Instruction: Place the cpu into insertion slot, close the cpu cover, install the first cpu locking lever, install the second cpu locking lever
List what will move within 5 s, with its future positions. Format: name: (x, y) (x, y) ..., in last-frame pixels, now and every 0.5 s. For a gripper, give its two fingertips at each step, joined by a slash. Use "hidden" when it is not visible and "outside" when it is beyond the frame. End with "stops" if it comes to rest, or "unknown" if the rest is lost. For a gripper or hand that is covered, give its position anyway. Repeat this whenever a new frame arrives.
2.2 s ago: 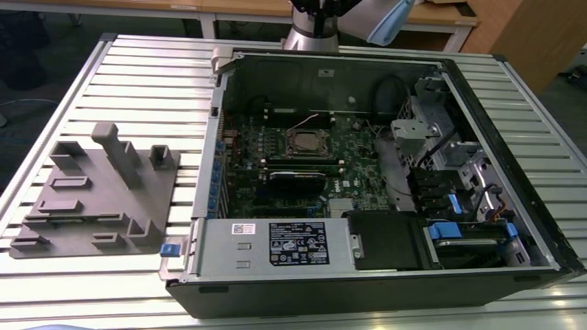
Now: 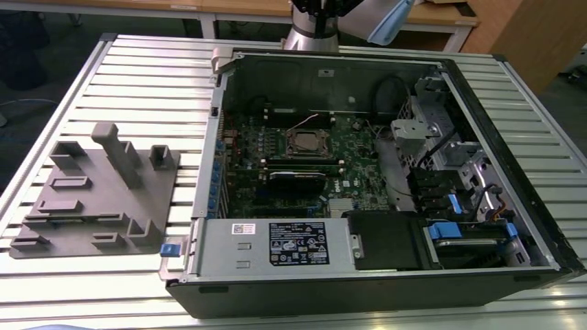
gripper: (320, 30)/(320, 30) (321, 39)/(321, 39) (321, 38)/(321, 38) (321, 38)/(321, 38) (321, 38)/(321, 38) (320, 41)/(320, 40) (320, 45)/(320, 45) (319, 48)/(319, 48) (319, 49)/(319, 49) (319, 54)/(319, 54) (319, 58)/(318, 58)

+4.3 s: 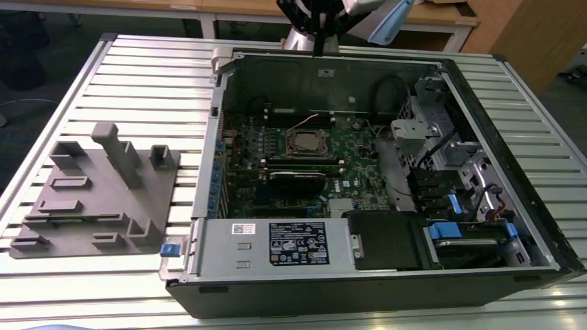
gripper: (319, 52)/(319, 52) (319, 56)/(319, 56) (318, 61)/(318, 61) (318, 61)/(318, 61) (318, 61)/(318, 61) (318, 66)/(318, 66) (317, 71)/(317, 71) stops

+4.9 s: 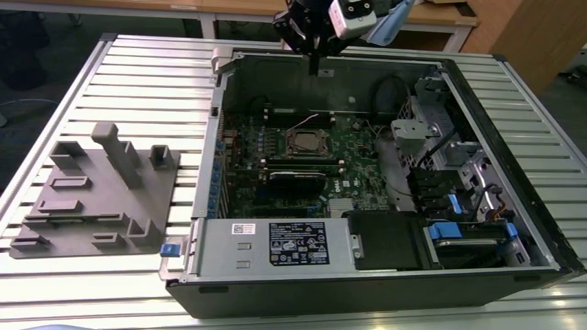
gripper: (314, 71)/(314, 71) (314, 73)/(314, 73) (314, 73)/(313, 73) (313, 74)/(313, 74) (313, 76)/(313, 75) (313, 76)/(313, 76) (313, 76)/(313, 76) (313, 77)/(313, 77) (313, 81)/(312, 81) (312, 85)/(312, 85) (312, 87)/(312, 87)

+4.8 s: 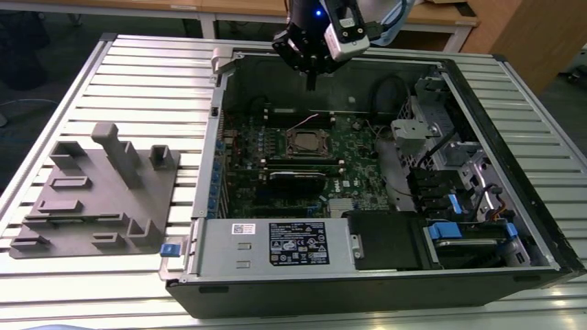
gripper: (312, 87)/(312, 87) (311, 86)/(311, 86) (311, 89)/(311, 89) (310, 93)/(310, 93) (309, 97)/(309, 97) (309, 99)/(309, 99) (309, 100)/(308, 100) (309, 100)/(308, 100) (309, 100)/(308, 100) (308, 103)/(308, 103) (308, 105)/(308, 105)

